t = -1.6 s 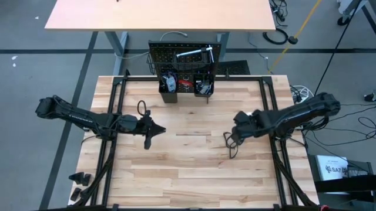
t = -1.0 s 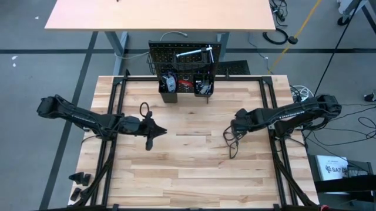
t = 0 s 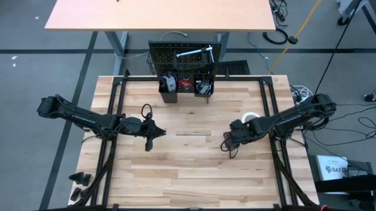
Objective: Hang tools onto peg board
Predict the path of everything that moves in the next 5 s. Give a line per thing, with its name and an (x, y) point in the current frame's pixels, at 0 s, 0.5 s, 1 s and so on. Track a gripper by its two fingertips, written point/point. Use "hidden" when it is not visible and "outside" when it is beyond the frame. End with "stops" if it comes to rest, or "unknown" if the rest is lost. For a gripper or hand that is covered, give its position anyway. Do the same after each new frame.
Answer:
safety glasses: (233, 147) (234, 148) (234, 148) (223, 142) (205, 130) (202, 128) (201, 130) (200, 131) (199, 132) (198, 131) (191, 108)
robot's left gripper: (166, 132)/(166, 134) (166, 132)/(166, 134) (166, 133)/(166, 134) (167, 132)/(167, 134) (168, 144)/(168, 146) (187, 140)/(185, 144) (195, 132)/(193, 134) (195, 129)/(193, 131) (193, 128)/(193, 129) (191, 125)/(191, 125) (177, 104)/(177, 104)
robot's right gripper: (233, 142)/(239, 139) (234, 144)/(240, 141) (237, 142)/(240, 140) (231, 138)/(232, 138) (210, 128)/(211, 127) (209, 125)/(210, 124) (205, 129)/(206, 128) (204, 130)/(205, 129) (204, 131)/(205, 130) (205, 131)/(208, 126) (224, 117)/(228, 111)

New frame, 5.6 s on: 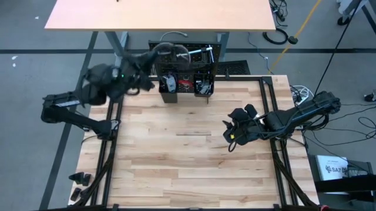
safety glasses: (175, 54) (170, 49) (170, 51) (168, 60) (166, 63) (166, 63) (167, 64) stops
robot's left gripper: (157, 54)/(157, 54) (156, 48)/(156, 48) (156, 51)/(156, 51) (154, 50)/(155, 53) (144, 45)/(146, 51) (140, 36)/(144, 41) (148, 46)/(148, 46) (144, 45)/(144, 45) (140, 68)/(140, 68) (144, 104)/(144, 104) (155, 118)/(155, 118)
robot's right gripper: (224, 121)/(228, 116) (223, 120)/(228, 115) (222, 119)/(226, 114) (222, 119)/(226, 114) (222, 118)/(226, 113) (219, 117)/(224, 112) (219, 119)/(223, 113) (219, 120)/(223, 115) (224, 126)/(229, 121) (241, 133)/(246, 129) (242, 136)/(247, 133)

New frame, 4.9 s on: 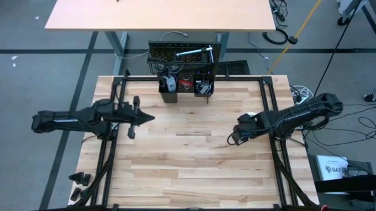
white tape roll: (251, 121) (251, 121) (251, 121) (251, 122) (250, 123) (230, 113) (217, 107) (205, 104) (201, 100) (201, 96) (199, 92)
robot's left gripper: (155, 118)/(155, 118) (159, 127)/(159, 127) (164, 133)/(164, 133) (166, 136)/(166, 136) stops
robot's right gripper: (242, 137)/(248, 134) (241, 136)/(247, 132) (239, 130)/(248, 125) (241, 129)/(248, 125) (242, 128)/(243, 127) (224, 121)/(226, 120) (208, 112)/(210, 111) (196, 107)/(198, 106) (191, 103)/(193, 102) (195, 98)/(197, 97) (190, 92)/(192, 91)

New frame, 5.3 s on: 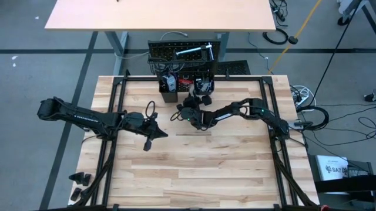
robot's right gripper: (191, 91)/(193, 91) (192, 90)/(193, 89) (189, 91)/(196, 89) (189, 93)/(195, 91) (189, 95)/(195, 92) (191, 98)/(197, 95) (188, 113)/(192, 108) (216, 118)/(220, 114) (217, 113)/(217, 113) (206, 99)/(206, 99) (202, 93)/(202, 93)

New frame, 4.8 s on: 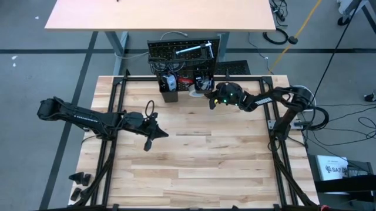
robot's left gripper: (168, 136)/(168, 136) (168, 136)/(168, 136) (168, 136)/(168, 136) (168, 136)/(168, 136) (168, 134)/(168, 134) (167, 128)/(167, 128) (162, 119)/(162, 119) (152, 116)/(152, 116) (148, 116)/(148, 116) stops
robot's right gripper: (204, 94)/(204, 94) (199, 92)/(199, 92) (199, 93)/(199, 93) (201, 99)/(201, 99) (203, 108)/(203, 108) (203, 115)/(203, 115) (207, 119)/(207, 119) (212, 121)/(212, 121) (215, 121)/(215, 121) (227, 123)/(227, 123) (230, 123)/(230, 123)

